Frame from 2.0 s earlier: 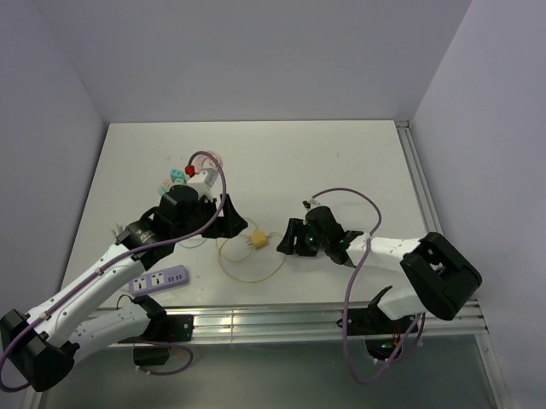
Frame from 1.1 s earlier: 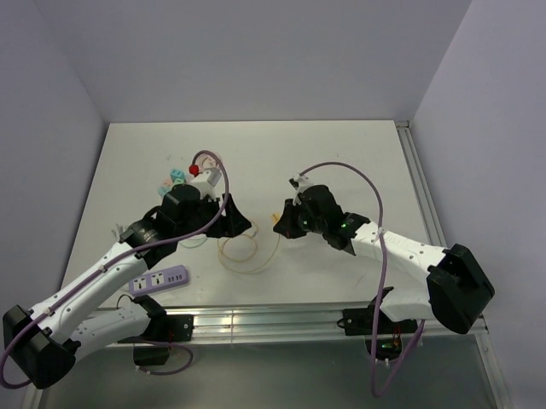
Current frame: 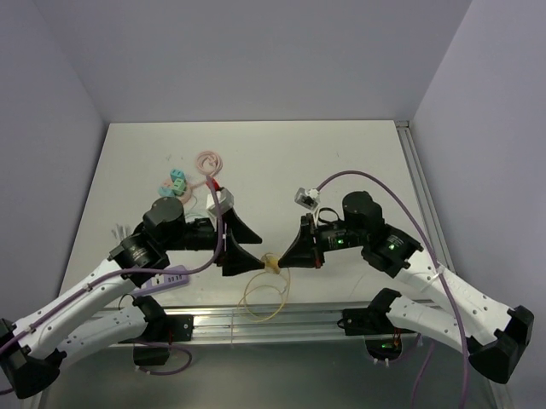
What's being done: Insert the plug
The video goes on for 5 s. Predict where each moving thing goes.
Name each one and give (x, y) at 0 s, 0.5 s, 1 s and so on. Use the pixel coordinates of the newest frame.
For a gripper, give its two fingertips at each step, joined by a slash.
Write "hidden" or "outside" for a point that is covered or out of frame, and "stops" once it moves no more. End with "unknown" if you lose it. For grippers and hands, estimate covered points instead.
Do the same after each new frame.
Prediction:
yellow plug with cable: (272, 263) (275, 284) (278, 284) (278, 283) (276, 284) (275, 286) (271, 273) (256, 214) (236, 155) hidden hidden
robot's left gripper: (261, 240)/(264, 264) (277, 258)/(276, 284) (277, 262)/(277, 284) (276, 265)/(276, 287) (275, 268)/(276, 289) (275, 269)/(276, 292) (276, 276)/(276, 285) (261, 225)/(266, 232) (203, 112)/(213, 113) (114, 63)/(124, 59) (81, 94)/(91, 89)
robot's right gripper: (278, 263)/(278, 263) (290, 273)/(290, 273) (290, 277)/(290, 277) (290, 279)/(290, 279) (287, 280)/(287, 280) (287, 281)/(287, 281) (286, 280)/(286, 280) (282, 254)/(295, 238) (285, 247)/(302, 235) (259, 240)/(274, 232) (195, 191)/(208, 189)

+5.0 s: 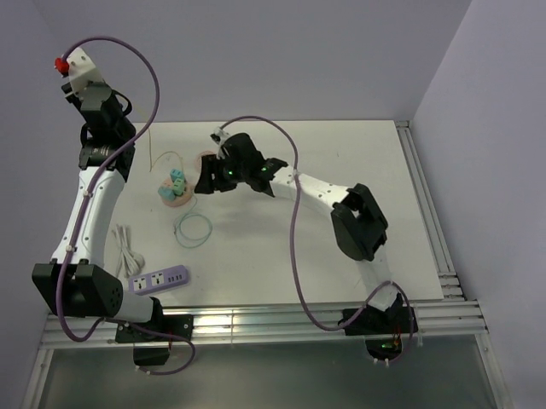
yellow plug with cable: hidden hidden hidden hidden hidden hidden hidden (176, 82) (177, 52) (146, 37) (132, 86)
round pink socket with teal adapters: (175, 192) (175, 192) (175, 192) (175, 192) (176, 192) (191, 189) stops
coiled teal cable: (193, 230) (193, 230) (193, 230) (194, 230) (199, 230) (217, 215) (225, 202) stops
robot's left gripper: (81, 94)/(91, 89) (93, 110)/(102, 105) (110, 126)/(117, 120) (110, 127)/(117, 121) (114, 129)/(121, 122) (111, 127)/(117, 120) (127, 126)/(135, 121) (177, 80)/(181, 78) (177, 47)/(180, 49) (136, 37)/(143, 37) (110, 114)/(116, 109)
robot's right gripper: (195, 191)/(208, 189) (177, 188)/(186, 187) (185, 199)/(198, 194) (186, 199)/(197, 196) (200, 195)/(200, 195) (211, 177)/(212, 177) (204, 181)/(217, 179) (218, 182)/(234, 179) (240, 180)/(257, 178) (249, 190)/(265, 187) (230, 189)/(242, 189)

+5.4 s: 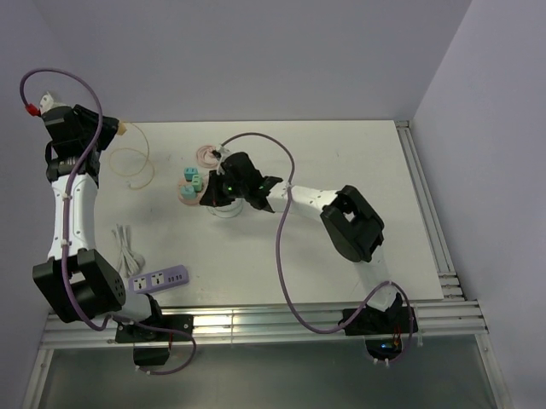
yellow plug with cable: (119, 129) (124, 139) (126, 142) (129, 140) (135, 138) (155, 142) (173, 157) (183, 164) hidden (179, 173) hidden
round pink socket with teal adapters: (193, 189) hidden hidden hidden hidden (204, 186) stops
robot's left gripper: (111, 127)/(115, 121) (116, 140)/(120, 133) (119, 142)/(122, 135) (122, 140)/(126, 133) (126, 137)/(130, 130) (153, 138)/(157, 133) (170, 155)/(174, 150) (177, 161)/(183, 156) (148, 149)/(155, 144) (169, 169)/(176, 165) (183, 178)/(190, 174)
robot's right gripper: (201, 202)/(201, 202) (173, 195)/(173, 195) (172, 191)/(172, 191) (182, 187)/(182, 187) (191, 185)/(191, 185) (197, 189)/(197, 189) (223, 181)/(223, 181) (269, 194)/(269, 194) (268, 198)/(268, 198) (274, 201)/(274, 201) (273, 202)/(273, 202)

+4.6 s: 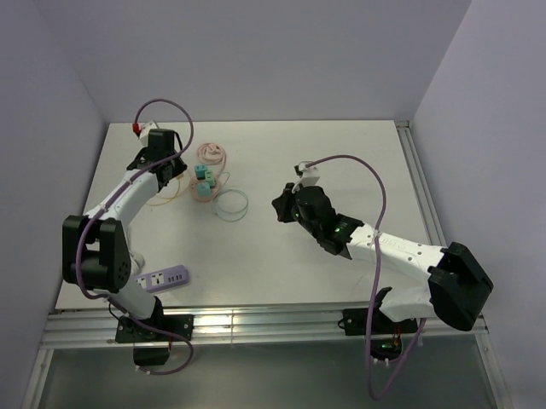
round pink socket with teal adapters: (205, 187) (205, 187) (205, 187) (206, 187) (206, 187) (206, 187) (207, 187) (209, 186) (214, 183) (218, 181) (221, 181)
robot's left gripper: (172, 170)/(179, 166) (184, 177)/(191, 173) (189, 177)/(196, 174) (191, 179)/(198, 176) (191, 180)/(198, 178) (190, 180)/(198, 177) (192, 180)/(199, 178) (196, 178)/(203, 176) (202, 176)/(209, 175) (205, 178)/(212, 176) (210, 177)/(218, 175)

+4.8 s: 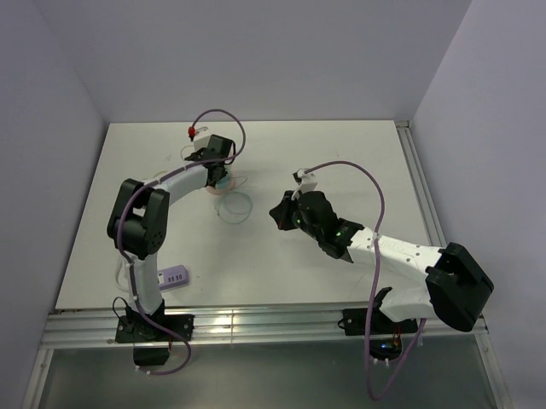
round pink socket with teal adapters: (220, 181) (223, 181) (231, 184) (240, 182) (244, 182) (251, 182) (250, 186) (240, 204) (233, 210) stops
coiled teal cable: (235, 207) (235, 208) (240, 212) (248, 212) (249, 213) (255, 214) (256, 215) (263, 222) stops
robot's left gripper: (208, 178)/(215, 175) (211, 179)/(218, 177) (218, 183)/(225, 180) (225, 184)/(232, 181) (230, 184)/(237, 180) (235, 186)/(242, 183) (237, 184)/(243, 181) (215, 204)/(235, 195) (200, 205)/(225, 198) (184, 179)/(211, 164) (154, 168)/(179, 148)
robot's right gripper: (271, 211)/(271, 211) (271, 211)/(271, 211) (272, 209)/(272, 209) (273, 213)/(273, 213) (273, 212)/(273, 212) (280, 208)/(280, 208) (281, 208)/(281, 208) (281, 210)/(281, 210) (279, 213)/(279, 213) (267, 205)/(267, 205) (209, 191)/(218, 189)

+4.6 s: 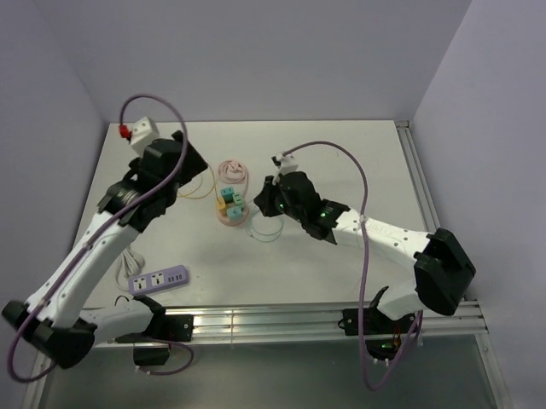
robot's left gripper: (171, 172)/(198, 155) (159, 173)/(185, 156) (163, 173)/(189, 157) (164, 170)/(190, 155) (165, 169)/(191, 155) (164, 170)/(191, 156) stops
robot's right gripper: (255, 200)/(256, 200) (206, 197)/(216, 194) (213, 206)/(223, 202) (215, 205)/(224, 202) (215, 202)/(224, 199) (218, 201)/(224, 199) (214, 202)/(226, 198) (216, 202)/(224, 199) (219, 201)/(227, 199) stops

